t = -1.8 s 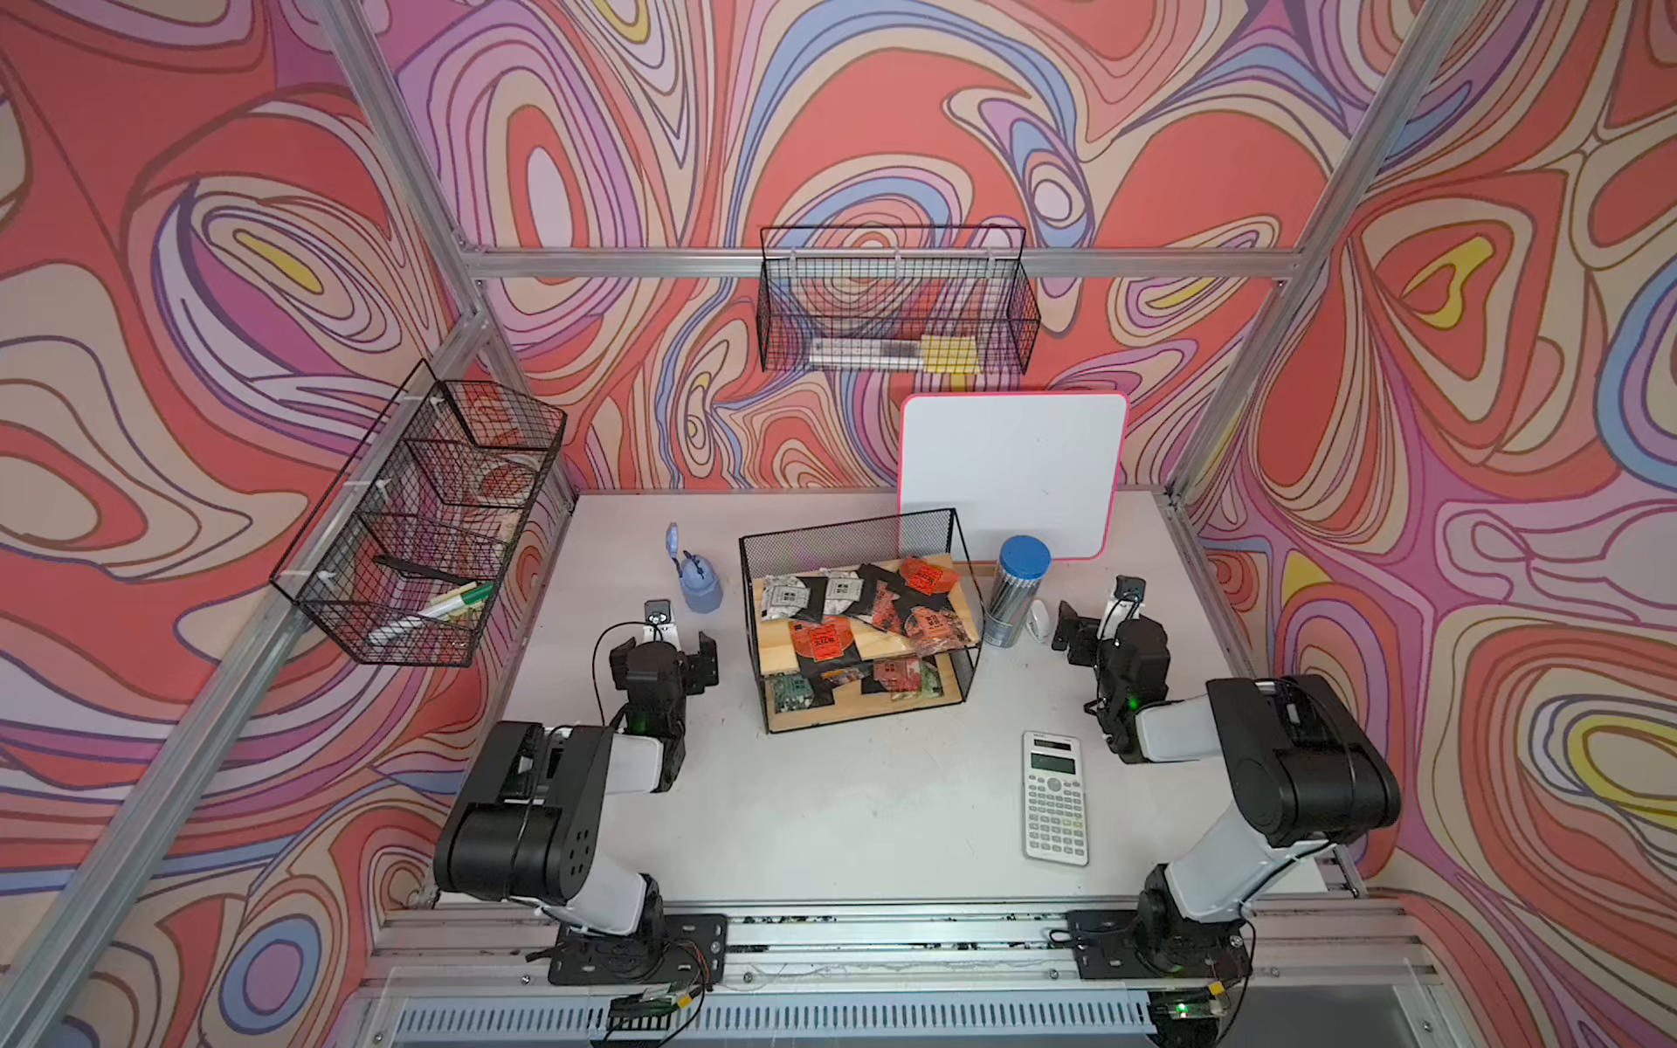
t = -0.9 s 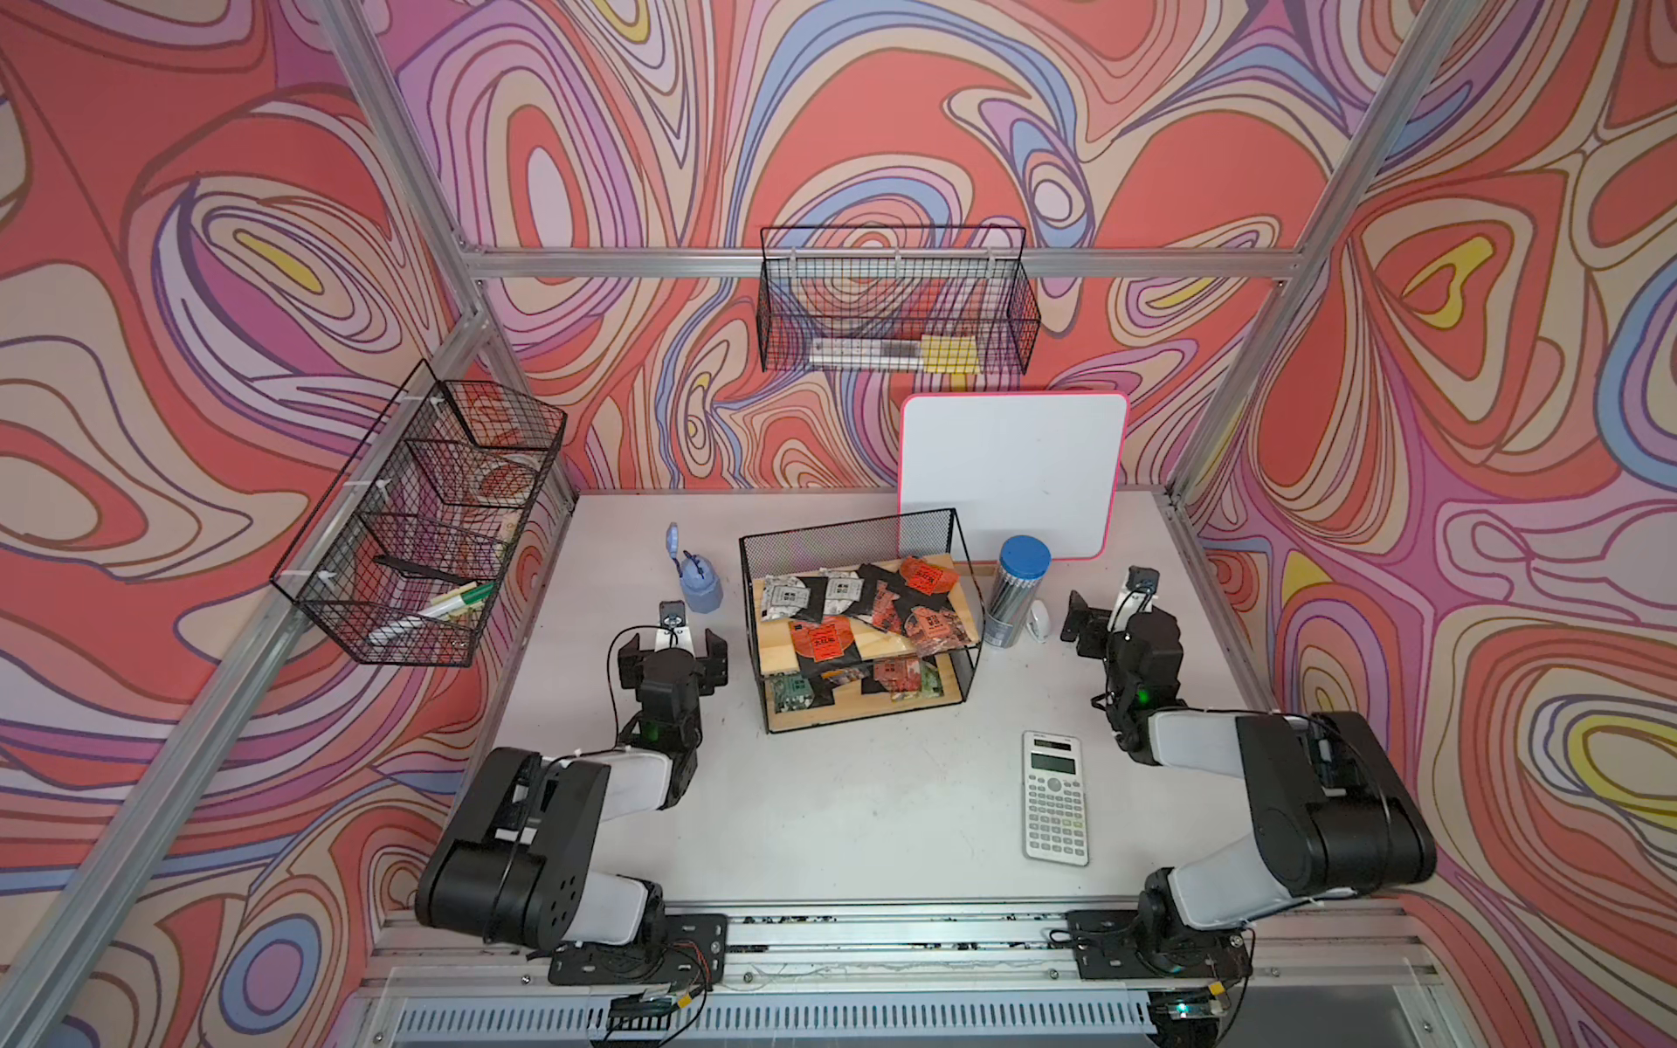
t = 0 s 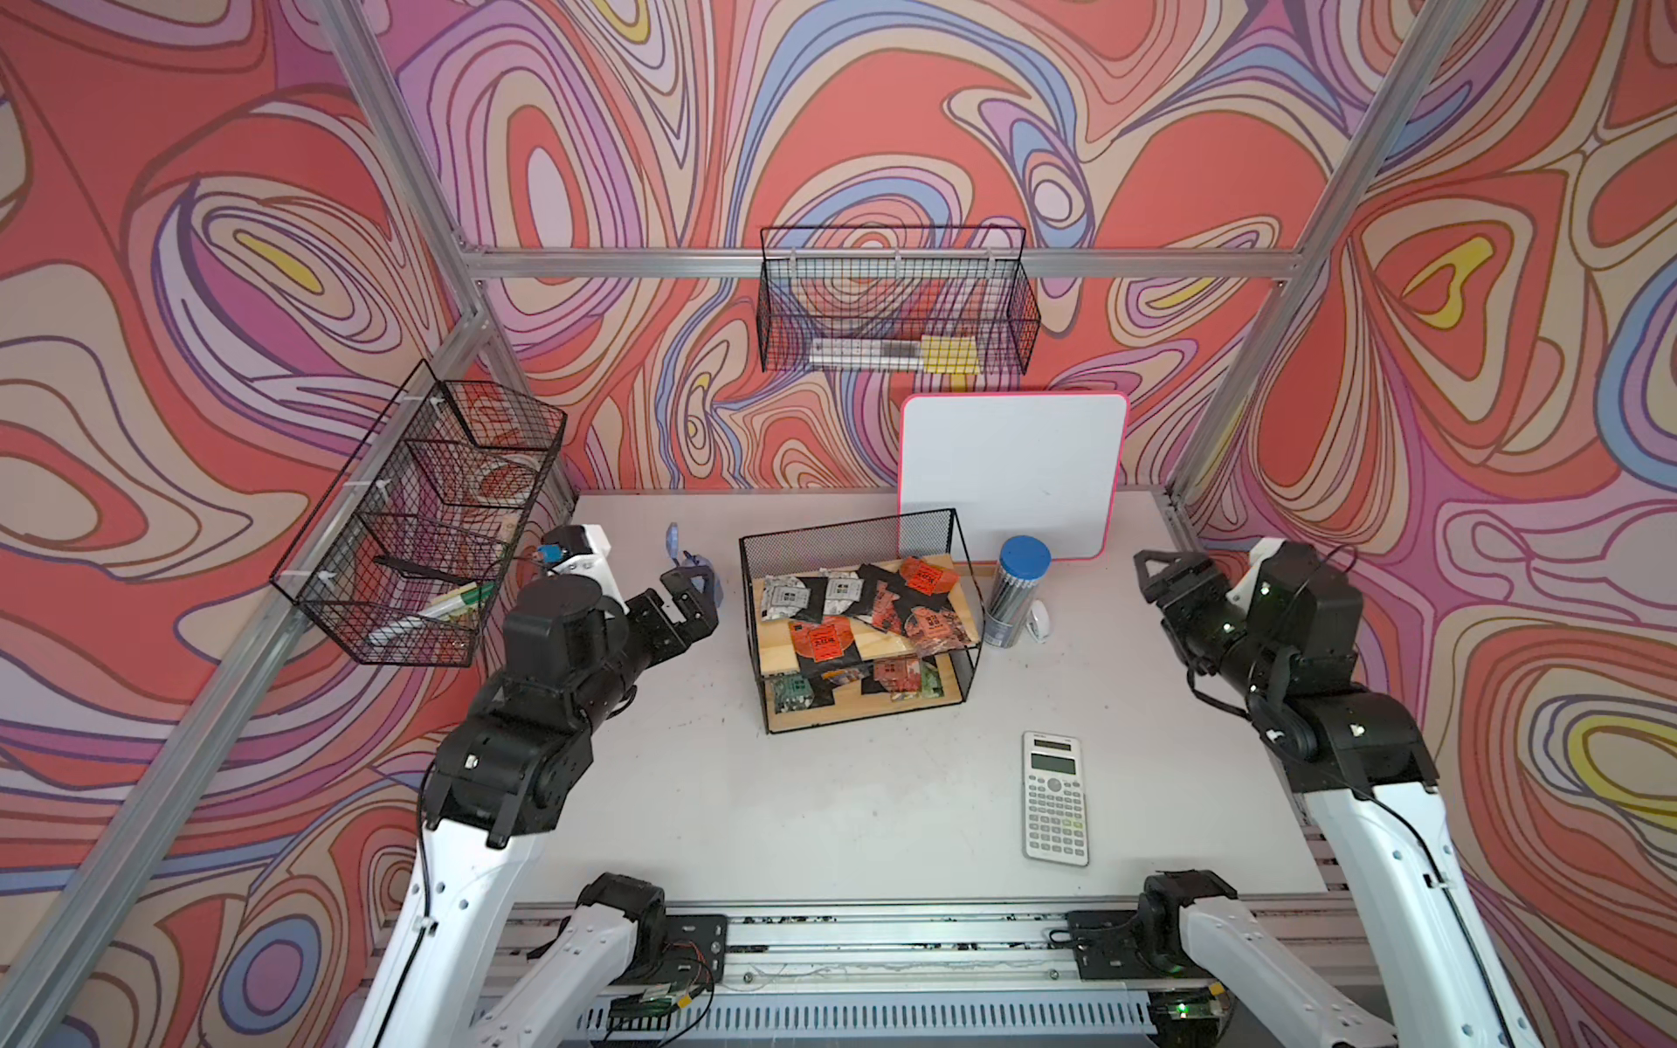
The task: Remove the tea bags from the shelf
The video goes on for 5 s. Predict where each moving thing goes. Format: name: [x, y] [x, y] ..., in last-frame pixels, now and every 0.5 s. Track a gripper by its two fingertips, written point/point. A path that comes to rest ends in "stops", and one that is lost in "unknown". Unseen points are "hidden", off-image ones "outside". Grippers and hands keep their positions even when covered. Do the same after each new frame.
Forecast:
red patterned tea bag: [930, 626] [930, 626] [930, 626] [930, 626] [930, 626] [930, 626] [930, 626] [927, 628] [920, 624] [908, 614] [896, 634]
robot's left gripper: [647, 604]/[711, 573] [672, 709]/[734, 681] [685, 722]/[741, 695] [691, 707]/[745, 681] stops
robot's right gripper: [1139, 558]/[1162, 601] [1042, 651]/[1055, 690] [952, 669]/[964, 701] [935, 642]/[938, 669] [928, 645]/[929, 663] [929, 649]/[930, 656] [928, 650]/[928, 652] [923, 649]/[923, 651] [915, 637]/[915, 639] [912, 615]/[912, 617] [888, 653]/[889, 655]

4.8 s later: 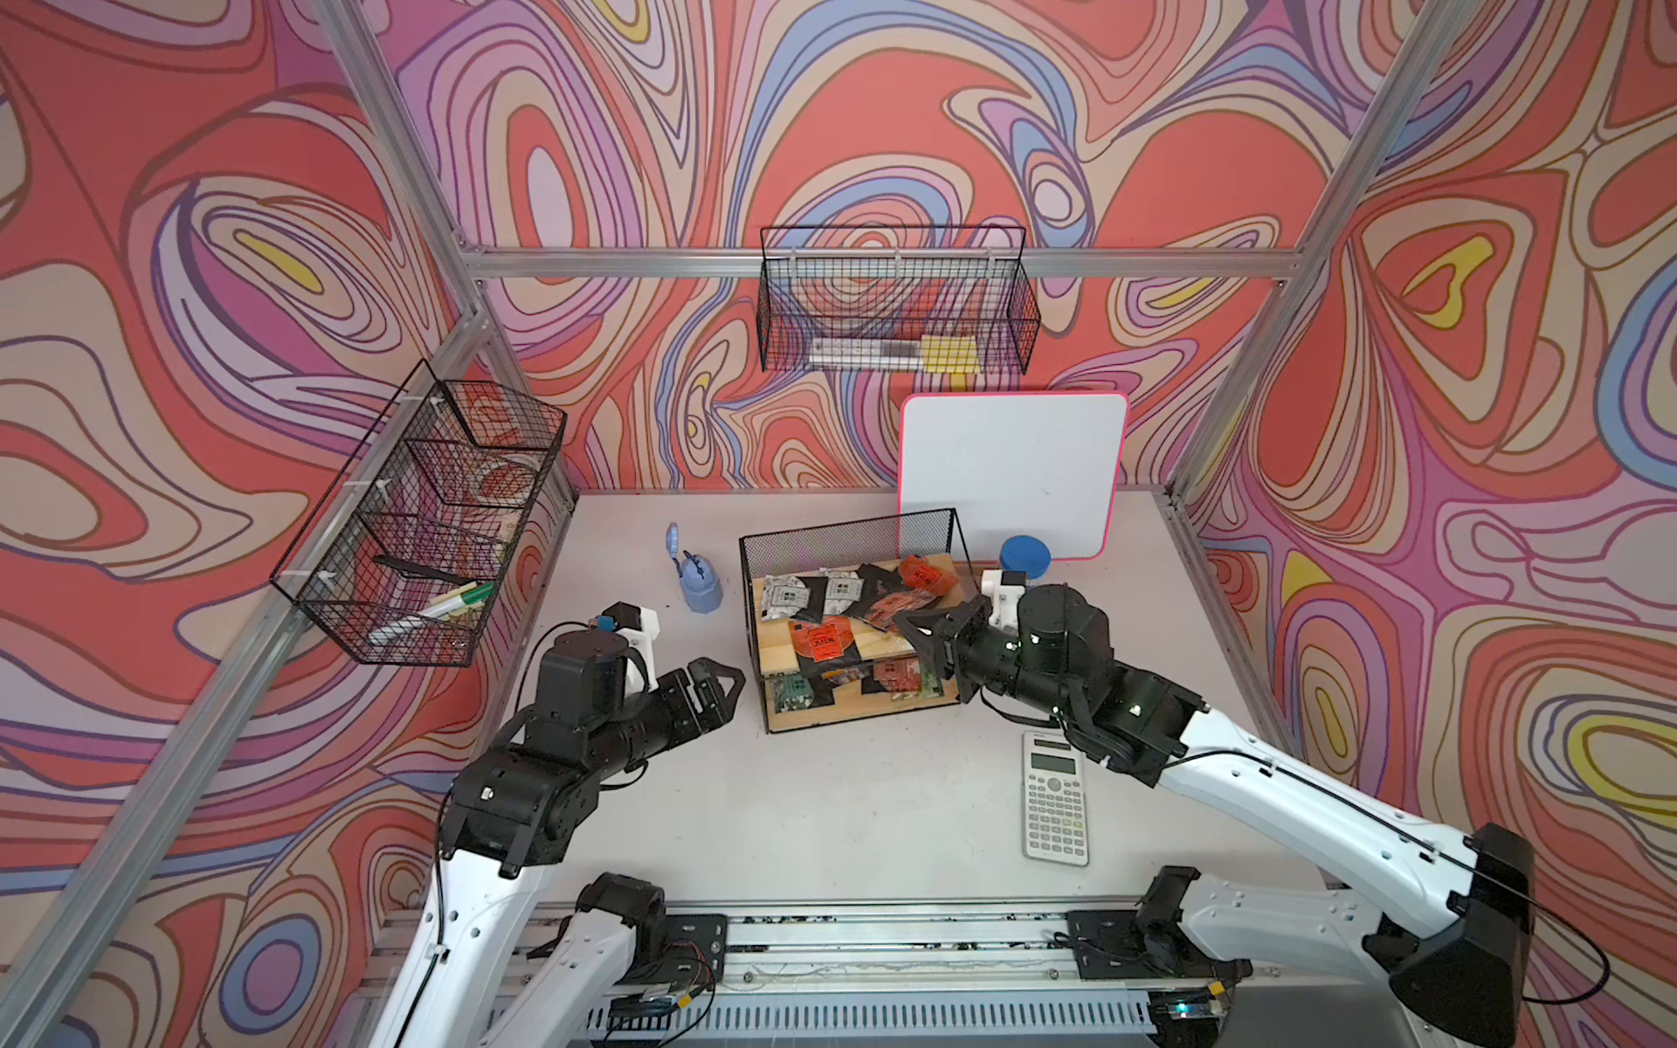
red patterned tea bag: [899, 608] [891, 674] [884, 741] [878, 794] stops
robot's left gripper: [694, 700]/[742, 676] [692, 698]/[741, 675] [690, 713]/[739, 691] [698, 722]/[746, 703] [704, 648]/[752, 625] [712, 640]/[756, 617] [689, 645]/[732, 619] [713, 676]/[749, 640] [734, 659]/[764, 630] stops
robot's right gripper: [895, 619]/[896, 621] [887, 735]/[888, 736] [902, 802]/[903, 803] [930, 810]/[952, 819] [912, 745]/[936, 757] [843, 656]/[861, 678] [843, 650]/[857, 678] [845, 655]/[857, 684] [841, 654]/[852, 684] stops

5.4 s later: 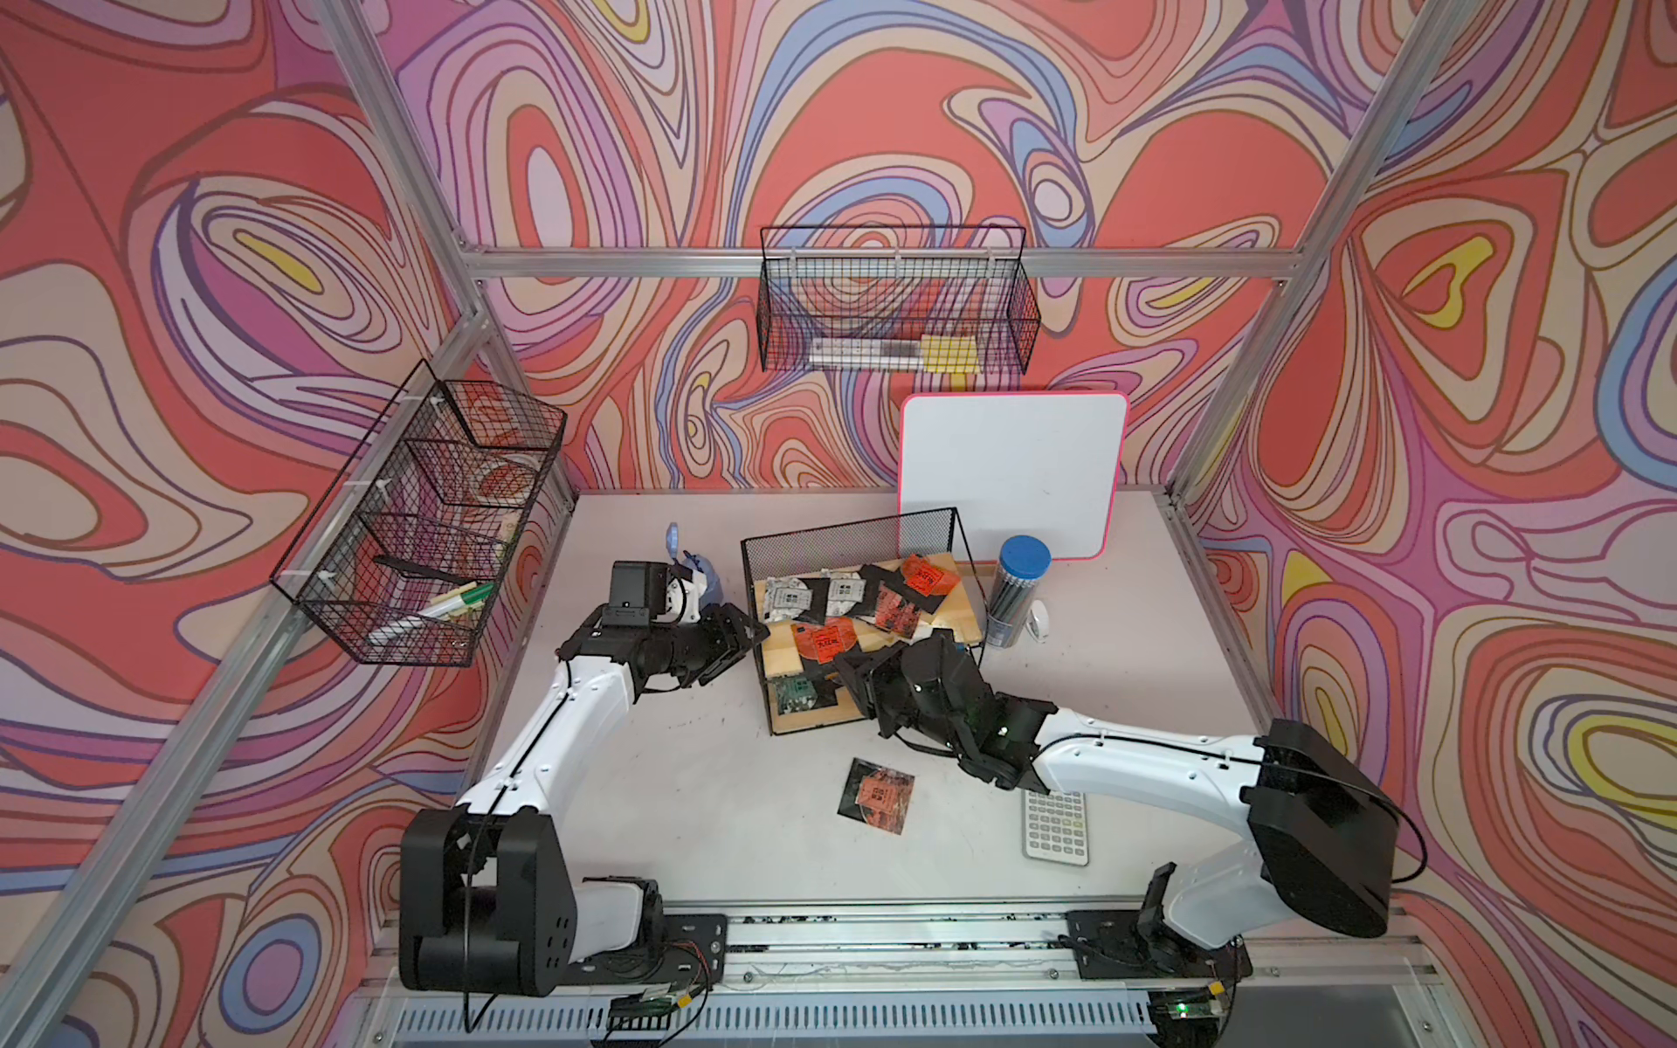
orange and black tea bag: [828, 645] [833, 647] [844, 676] [894, 715] [920, 746] [946, 777] [967, 802] stops
robot's right gripper: [836, 659]/[838, 668] [842, 666]/[842, 668] [859, 689]/[859, 691] [915, 726]/[916, 729] [964, 786]/[966, 787] [992, 809]/[999, 814] [997, 744]/[1022, 761] [946, 599]/[976, 609] [830, 602]/[855, 615] [824, 552]/[847, 568] [882, 559]/[919, 562]

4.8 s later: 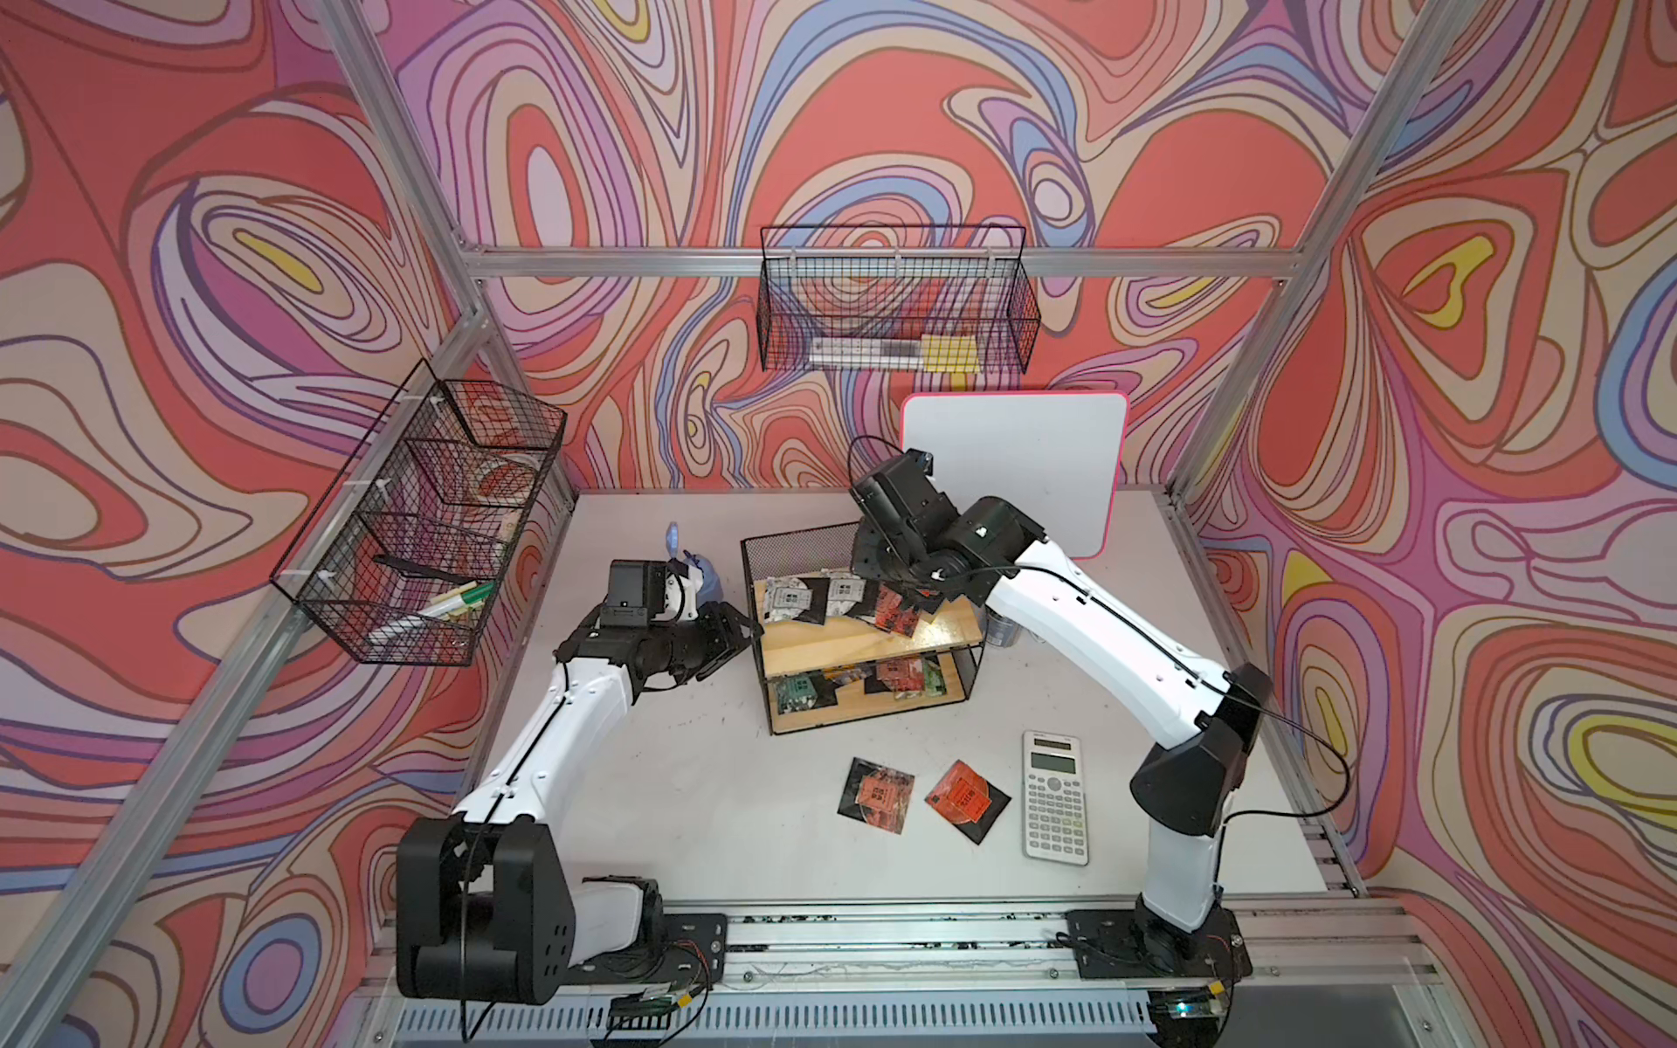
robot's left gripper: [739, 649]/[760, 632] [739, 649]/[760, 632] [737, 648]/[759, 632] [735, 649]/[756, 632] [727, 667]/[750, 650] [720, 641]/[746, 621] [707, 575]/[742, 553] [752, 584]/[772, 573] stops
robot's right gripper: [858, 548]/[892, 555] [907, 558]/[948, 565] [902, 557]/[947, 572] [903, 558]/[952, 581] [916, 573]/[961, 595] [931, 585]/[954, 596] [930, 585]/[953, 597] [928, 577]/[957, 593] [911, 555]/[948, 576] [881, 566]/[911, 581] [884, 574]/[899, 581]

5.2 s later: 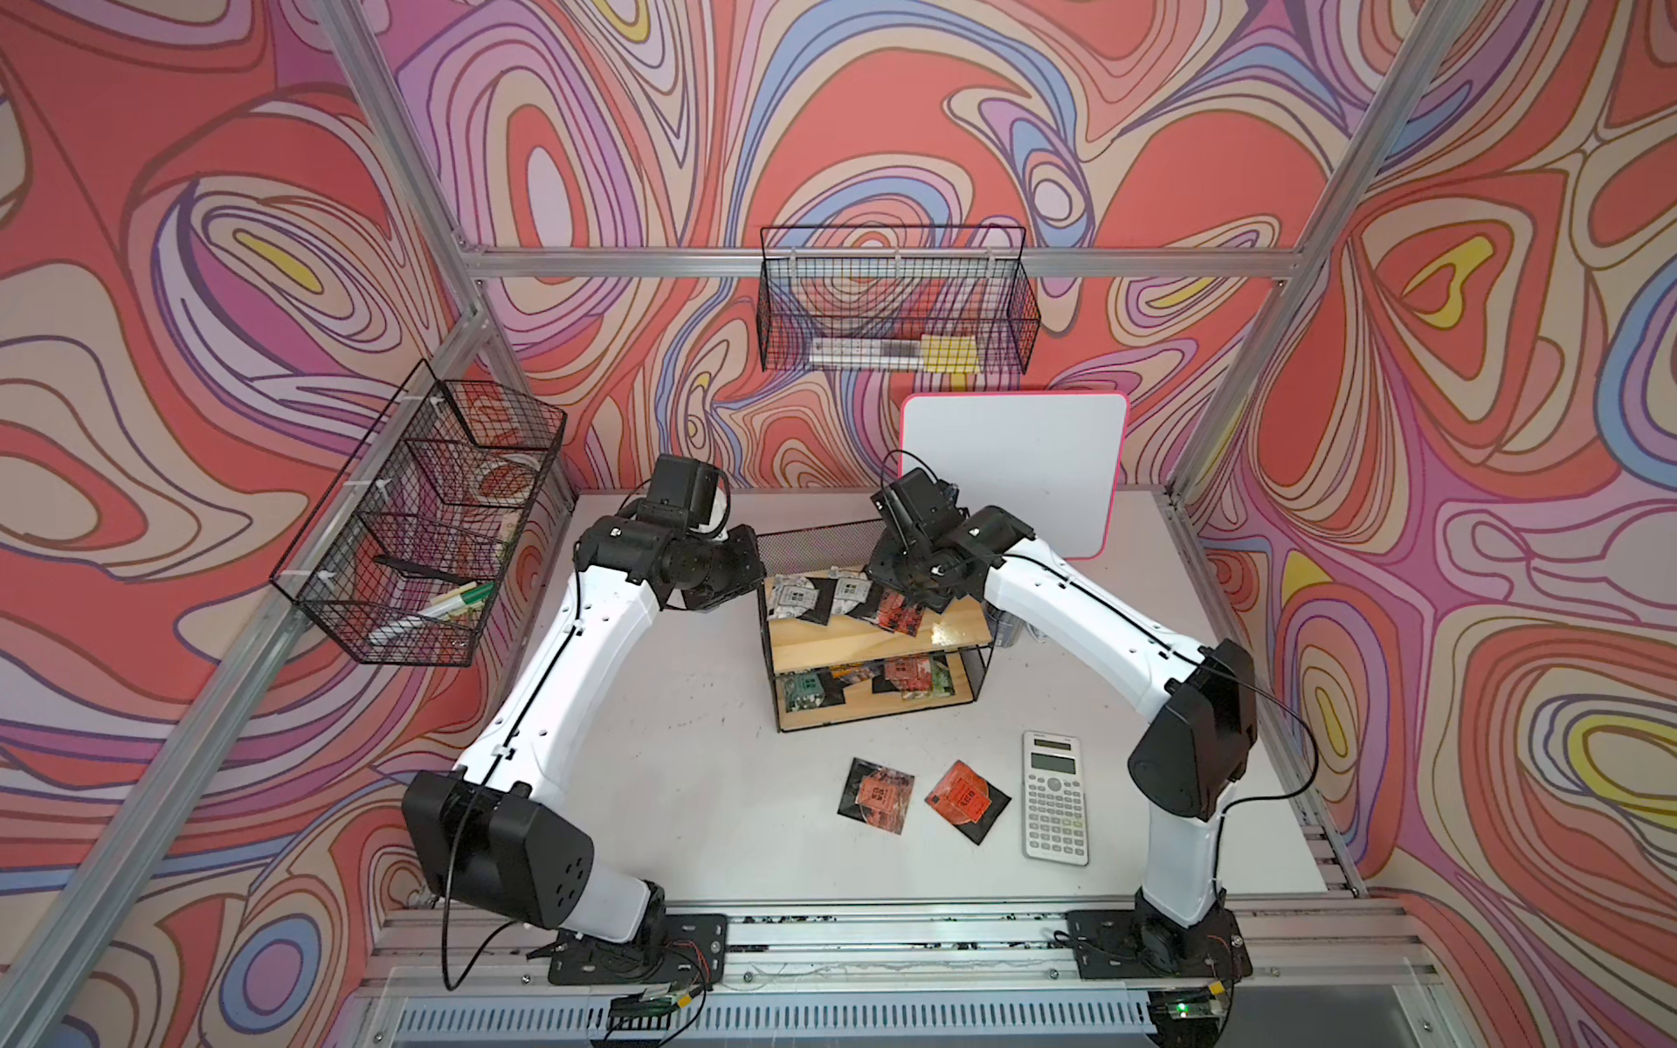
white and black tea bag: [857, 597] [857, 597] [857, 597] [857, 597] [863, 597] [878, 596] [893, 595] [930, 653] [971, 725] [1004, 731] [1005, 723]
robot's right gripper: [883, 567]/[896, 574] [879, 568]/[890, 574] [880, 573]/[893, 580] [883, 574]/[885, 575] [888, 565]/[890, 566] [886, 546]/[888, 548] [909, 524]/[911, 525] [983, 714]/[985, 715] [1000, 742]/[1001, 743] [1029, 699]/[1030, 701] [1040, 643]/[1073, 662]

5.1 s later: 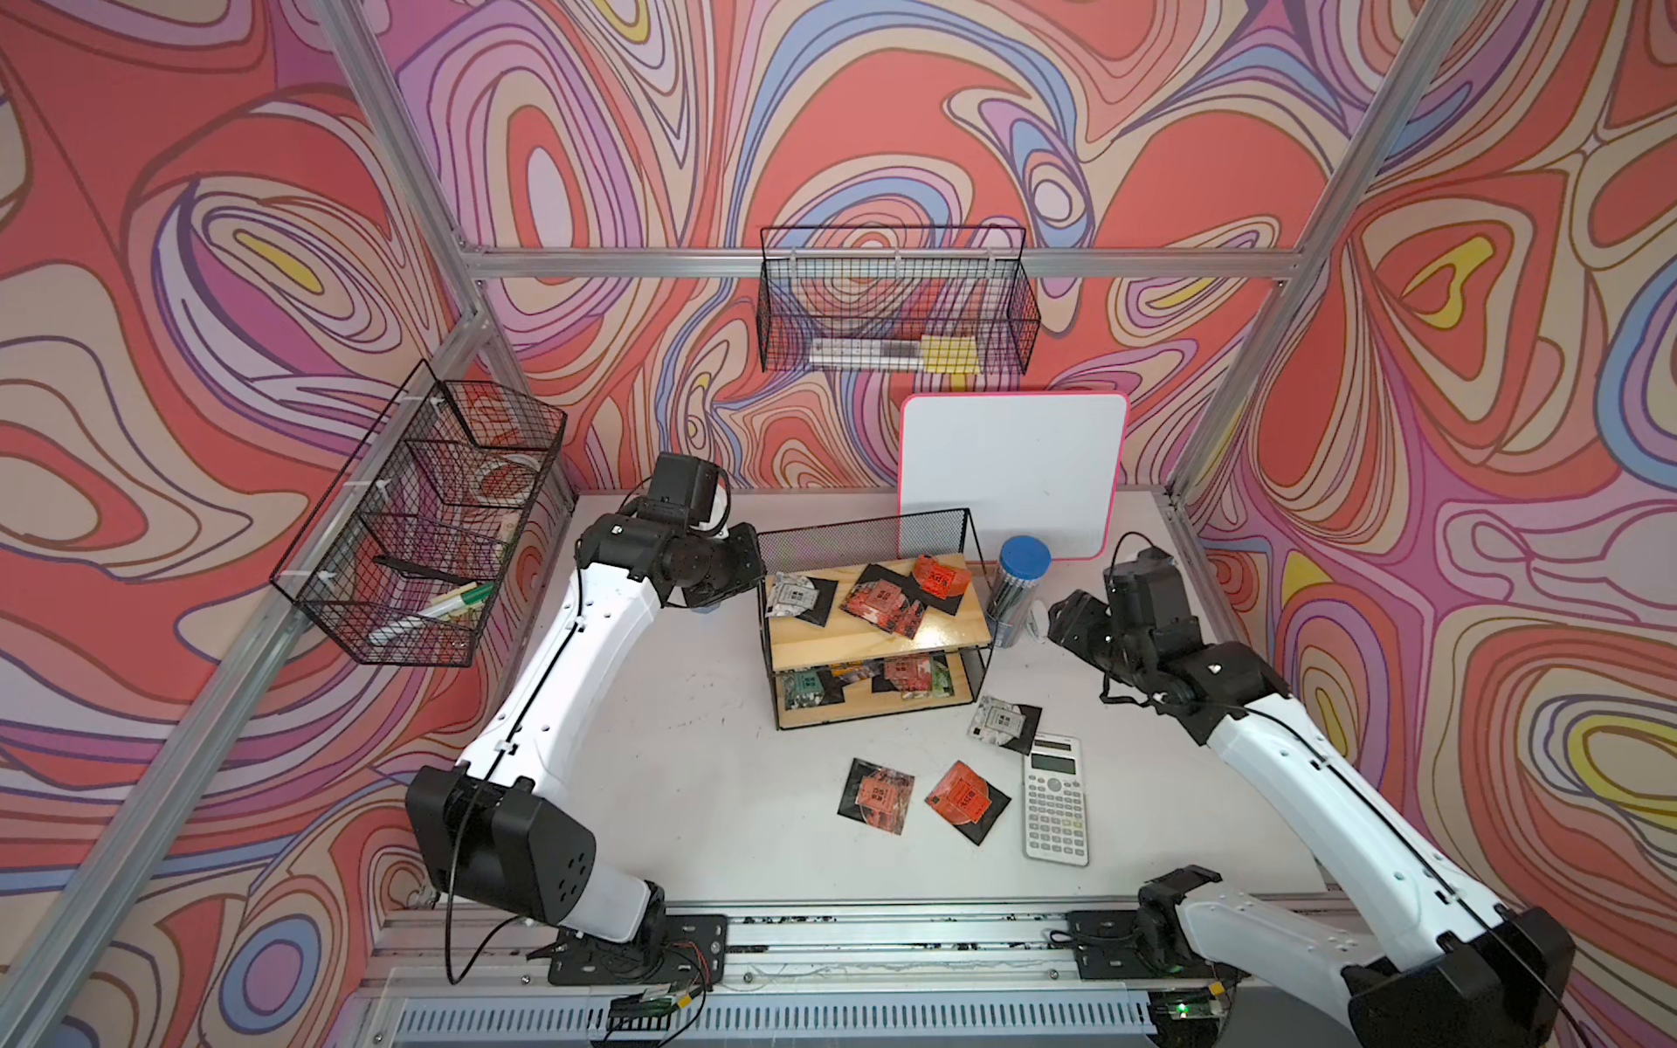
white and black tea bag: [802, 597] [802, 597] [802, 597] [802, 597] [802, 597] [805, 593] [816, 567] [946, 545] [1002, 616] [1004, 715] [999, 722]
robot's right gripper: [1054, 609]/[1092, 631] [891, 541]/[945, 545] [790, 586]/[841, 567] [776, 609]/[822, 582] [774, 609]/[820, 582] [791, 600]/[814, 587] [797, 578]/[802, 576] [940, 530]/[945, 530] [1055, 669]/[1060, 671] [1022, 696]/[1030, 699] [1009, 703]/[1033, 711]

